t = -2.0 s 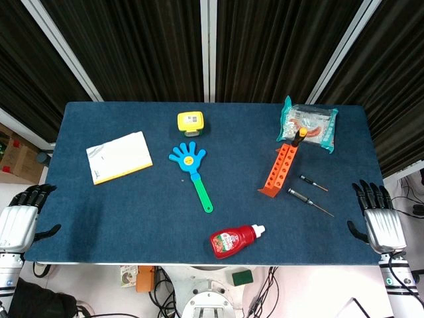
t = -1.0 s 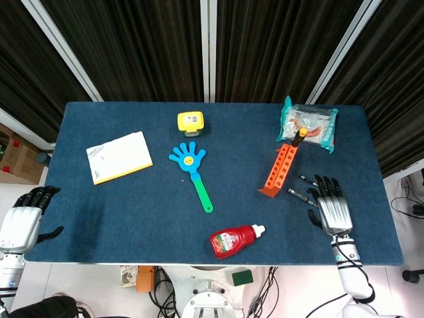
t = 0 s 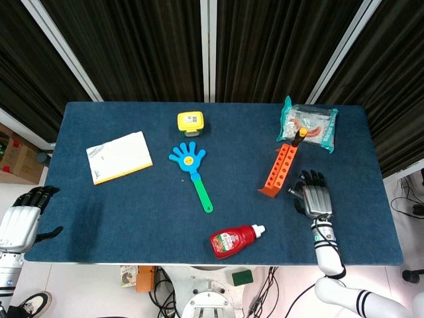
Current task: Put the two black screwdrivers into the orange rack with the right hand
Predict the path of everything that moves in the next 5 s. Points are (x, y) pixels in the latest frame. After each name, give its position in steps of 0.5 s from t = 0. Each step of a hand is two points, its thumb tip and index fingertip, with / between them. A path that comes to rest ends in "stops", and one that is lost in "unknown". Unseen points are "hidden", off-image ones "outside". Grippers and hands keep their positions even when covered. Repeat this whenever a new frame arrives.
long black screwdriver: (309, 202) (310, 200) (309, 191) (311, 172) (303, 159) (301, 154) (300, 153) (303, 153) (304, 153) (302, 152) (299, 149)
right robot hand: (295, 199)/(295, 189) (297, 196)/(296, 188) (307, 191)/(307, 182) (315, 174)/(315, 165) (307, 161)/(307, 152) (304, 155)/(304, 146) (304, 153)/(303, 145) (307, 153)/(305, 144) (308, 151)/(308, 144) (306, 149)/(306, 142) (302, 147)/(302, 140)

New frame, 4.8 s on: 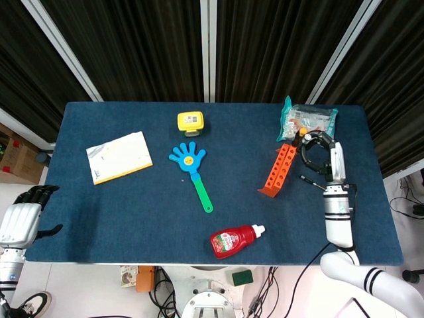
long black screwdriver: (300, 148) (297, 149) (294, 150) (291, 153) (290, 158) stops
right robot hand: (303, 146)/(304, 140) (300, 147)/(300, 141) (297, 148)/(296, 142) (293, 151)/(293, 144) (292, 155)/(293, 147) (294, 157)/(293, 149) (306, 165)/(307, 154) (327, 169)/(329, 162) (322, 177)/(323, 168) (308, 180)/(309, 170) (305, 181)/(306, 175)

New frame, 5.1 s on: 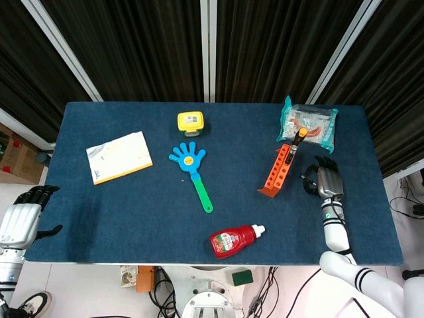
short black screwdriver: (314, 184) (314, 184) (313, 182) (309, 182) (294, 183) (284, 178) (283, 175) (280, 177) (276, 179) (275, 182) (274, 184)
right robot hand: (305, 181)/(305, 176) (305, 181)/(305, 176) (304, 179)/(305, 174) (305, 179)/(305, 174) (294, 182)/(294, 175) (287, 176)/(287, 170) (287, 173)/(287, 167) (284, 175)/(284, 168) (280, 177)/(280, 170) (278, 180)/(278, 172) (283, 186)/(285, 168)

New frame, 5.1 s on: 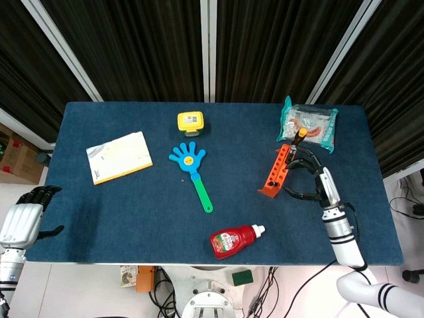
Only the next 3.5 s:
right robot hand: (284, 187)/(286, 168) (284, 196)/(286, 161) (265, 193)/(262, 181) (257, 187)/(254, 176) (267, 183)/(266, 172) (272, 179)/(272, 169) (300, 187)/(301, 178) (346, 209)/(344, 200)

